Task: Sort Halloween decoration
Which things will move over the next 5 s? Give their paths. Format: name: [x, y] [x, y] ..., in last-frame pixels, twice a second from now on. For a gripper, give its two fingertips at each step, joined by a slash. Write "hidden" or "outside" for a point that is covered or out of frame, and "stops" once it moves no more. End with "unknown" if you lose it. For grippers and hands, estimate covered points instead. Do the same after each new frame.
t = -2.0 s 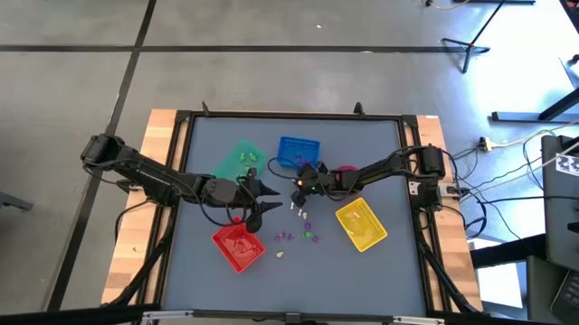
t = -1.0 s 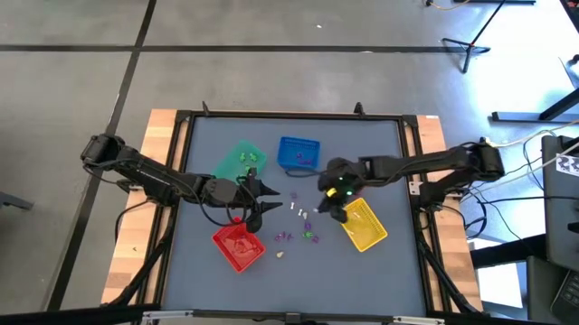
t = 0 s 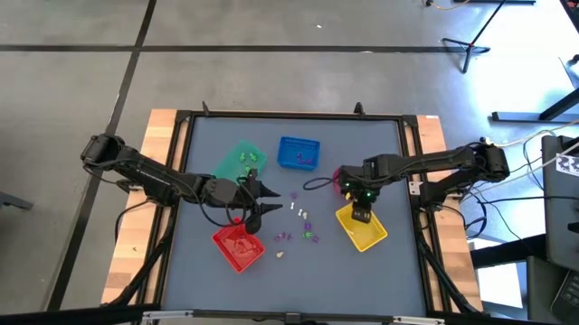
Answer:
robot's left gripper: [282, 197]/[282, 206] [288, 198]/[288, 208] [303, 208]/[303, 217] [304, 201]/[307, 209] [298, 204]/[302, 211] [293, 206]/[296, 213] [291, 205]/[295, 211] stops

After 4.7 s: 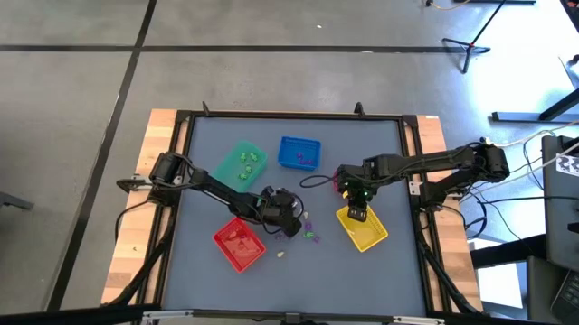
small white bone: hidden hidden [323, 192] [335, 194] [354, 198] [358, 208] stops
robot's left gripper: [292, 208]/[292, 208] [295, 208]/[295, 208] [316, 202]/[316, 202] [327, 190]/[327, 190] [353, 197]/[353, 197] [354, 211]/[355, 211] [354, 213]/[354, 217] [353, 201]/[354, 210] [337, 196]/[338, 207] [302, 187]/[302, 199] [277, 199]/[277, 209]
robot's right gripper: [351, 209]/[352, 202] [352, 210]/[353, 203] [339, 201]/[340, 193] [325, 178]/[325, 169] [323, 164]/[323, 154] [323, 165]/[324, 155] [323, 165]/[324, 155] [323, 165]/[324, 155] [324, 166]/[324, 155] [319, 173]/[319, 163] [302, 188]/[302, 179]

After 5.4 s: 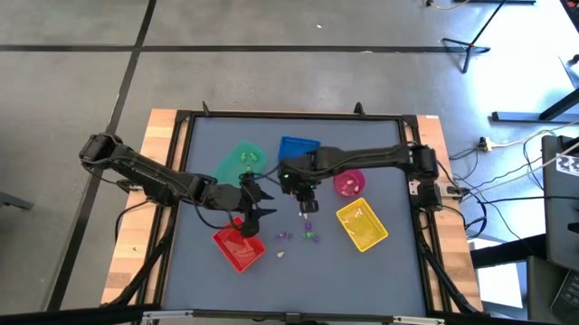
robot's left gripper: [275, 200]/[276, 211] [276, 200]/[277, 210] [275, 207]/[275, 218] [266, 222]/[265, 232] stops
robot's right gripper: [298, 197]/[296, 189] [293, 197]/[291, 189] [296, 194]/[294, 186] [295, 184]/[294, 175] [294, 194]/[293, 186] [295, 197]/[294, 189] [297, 198]/[296, 191] stops

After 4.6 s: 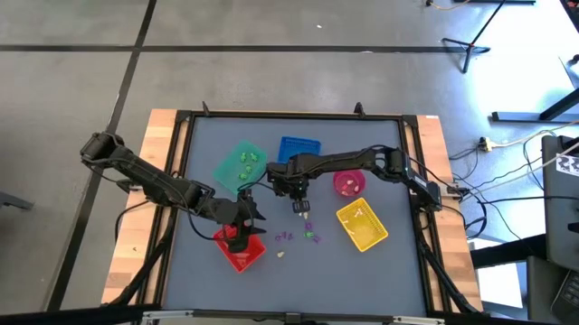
robot's left gripper: [266, 221]/[266, 232] [266, 221]/[266, 232] [269, 221]/[268, 232] [272, 222]/[271, 233] [272, 222]/[271, 233] [272, 222]/[271, 233] [275, 214]/[275, 225] [281, 212]/[281, 224] [295, 234]/[293, 246] [301, 239]/[300, 250] [287, 228]/[288, 238]
robot's right gripper: [296, 194]/[295, 193] [296, 194]/[296, 194] [299, 188]/[299, 188] [300, 166]/[300, 166] [296, 150]/[296, 150] [296, 152]/[296, 147] [308, 156]/[308, 149] [323, 175]/[322, 167] [338, 204]/[339, 195] [341, 225]/[341, 216] [339, 228]/[338, 219]

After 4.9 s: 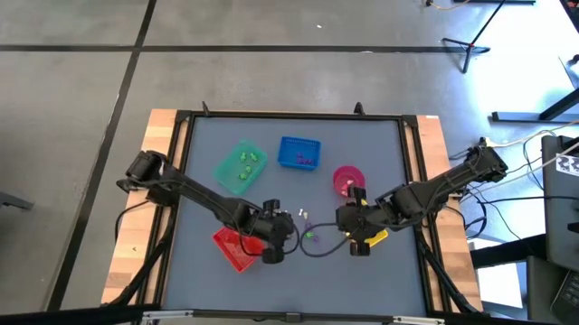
robot's left gripper: [287, 228]/[288, 238] [279, 226]/[280, 235] [276, 227]/[277, 237] [277, 229]/[279, 238] [277, 229]/[278, 239] [276, 230]/[278, 239] [275, 231]/[276, 237] [275, 233]/[275, 235] [276, 234]/[276, 235] [280, 239]/[280, 239] [281, 242]/[281, 242]

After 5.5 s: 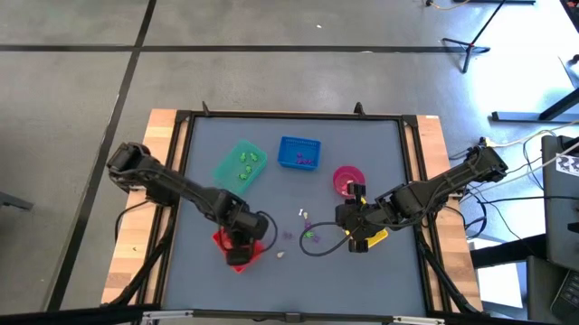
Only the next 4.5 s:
robot's left gripper: [247, 244]/[247, 244] [272, 245]/[272, 245] [280, 239]/[280, 249] [278, 239]/[280, 248] [275, 238]/[277, 247] [271, 239]/[272, 248] stops

